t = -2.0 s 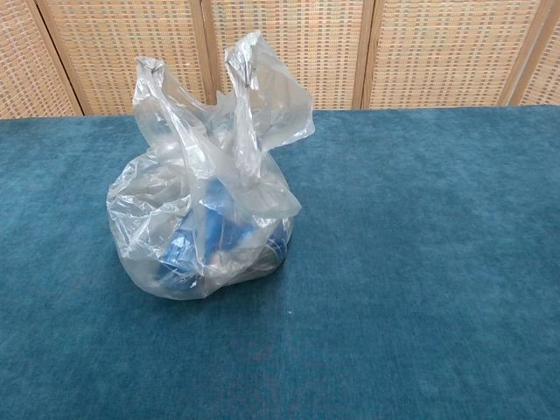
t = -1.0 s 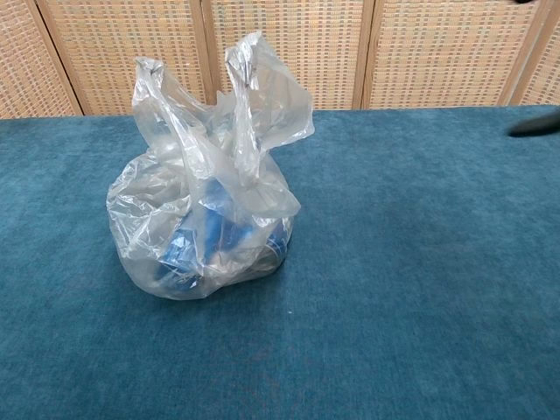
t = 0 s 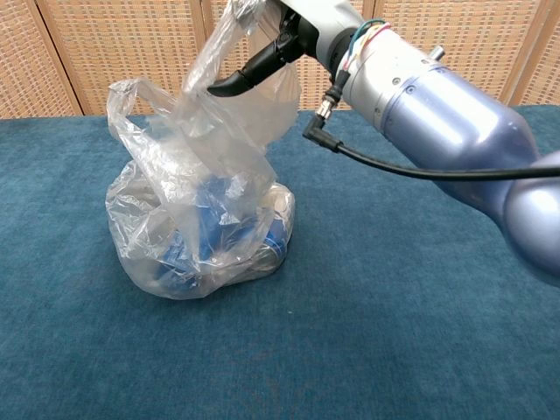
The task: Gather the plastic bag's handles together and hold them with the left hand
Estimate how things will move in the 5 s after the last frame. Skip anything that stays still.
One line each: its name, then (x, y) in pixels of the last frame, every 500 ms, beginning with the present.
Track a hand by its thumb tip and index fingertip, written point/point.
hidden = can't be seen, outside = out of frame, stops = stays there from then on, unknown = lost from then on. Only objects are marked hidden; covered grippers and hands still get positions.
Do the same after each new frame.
clear plastic bag with cans: (204, 171) (206, 171) (208, 169) (212, 167) (217, 168) (217, 169) (219, 170) (222, 170) (221, 169) stops
left robot hand: outside outside outside outside outside (77, 54)/(122, 71) (117, 45)/(157, 68) (164, 19)/(208, 52) (160, 20)/(212, 51) (136, 61)/(196, 75) (119, 26)/(210, 38)
right robot hand: (208, 89)/(221, 0) (220, 42)/(228, 0) (224, 19)/(230, 0) outside (314, 0)/(320, 0) (313, 0)/(321, 0) (309, 0)/(320, 0) (305, 0)/(320, 0) (309, 2)/(325, 0) (325, 7)/(337, 0) (331, 4)/(343, 0)

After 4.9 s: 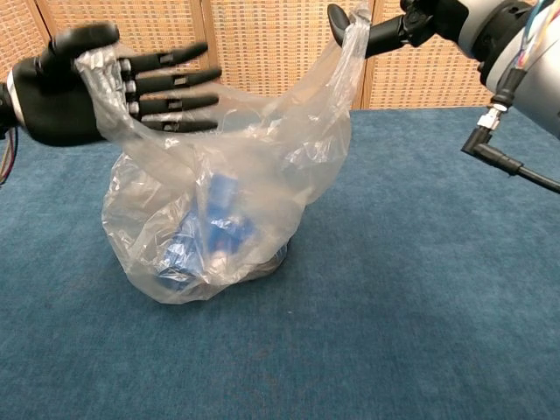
clear plastic bag with cans: (217, 171) (217, 161) (208, 159) (206, 157) (206, 157) (206, 156) (207, 163) (206, 162) (206, 162) (209, 161) (213, 159)
left robot hand: (117, 32)/(207, 47) (125, 0)/(225, 1) (162, 40)/(255, 12) (209, 64)/(276, 10) (237, 104)/(290, 25) (242, 114)/(295, 25) (272, 152)/(325, 63) (300, 146)/(344, 49) (330, 142)/(368, 42) (351, 139)/(391, 23) (372, 136)/(408, 9)
right robot hand: (333, 5)/(344, 0) (325, 0)/(339, 0) (296, 0)/(306, 0) (283, 0)/(293, 0) (286, 0)/(296, 0) (289, 0)/(297, 0) (264, 0)/(273, 0) (239, 0)/(248, 0) (219, 0)/(228, 0) outside outside

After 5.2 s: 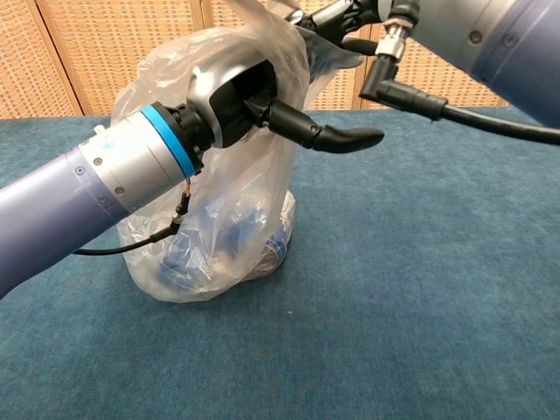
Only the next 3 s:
clear plastic bag with cans: (214, 157) (220, 152) (226, 143) (220, 138) (212, 137) (204, 130) (200, 123)
left robot hand: (383, 135)/(415, 9) (370, 94)/(372, 0) (374, 57)/(346, 0) (367, 18)/(317, 0) (347, 0)/(289, 0) (335, 0)/(276, 0) outside

